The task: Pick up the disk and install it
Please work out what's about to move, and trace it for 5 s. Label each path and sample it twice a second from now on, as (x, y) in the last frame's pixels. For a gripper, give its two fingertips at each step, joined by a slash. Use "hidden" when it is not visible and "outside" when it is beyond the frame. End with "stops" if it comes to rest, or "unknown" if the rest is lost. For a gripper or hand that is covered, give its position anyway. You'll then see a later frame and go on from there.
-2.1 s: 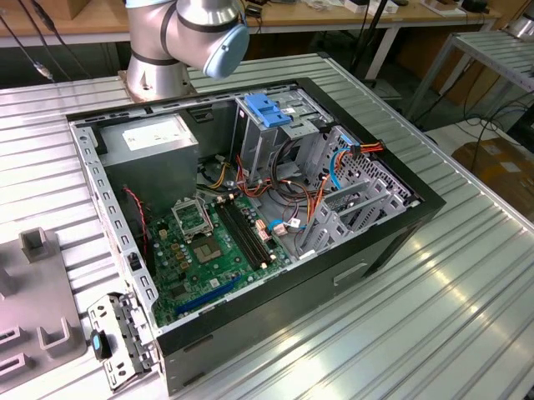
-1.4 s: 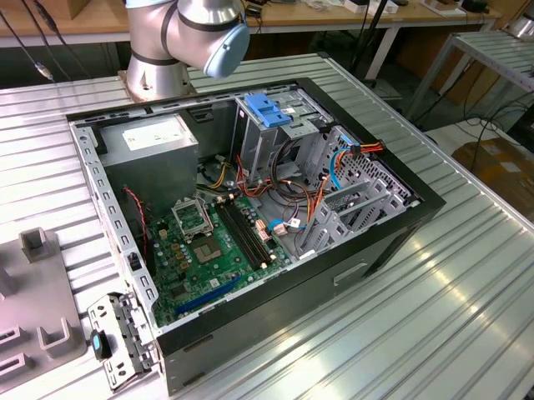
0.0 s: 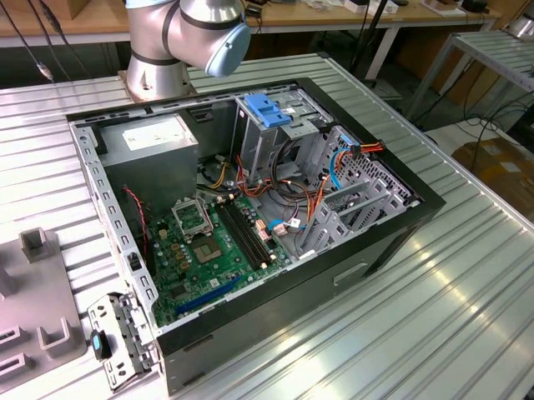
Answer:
hard disk drive in blue caddy: hidden hidden hidden (6, 93) (11, 74) (18, 65) (25, 60) (33, 58) (43, 56) (53, 55) (62, 54)
gripper: outside outside outside outside outside outside outside outside outside outside outside/(12, 13)

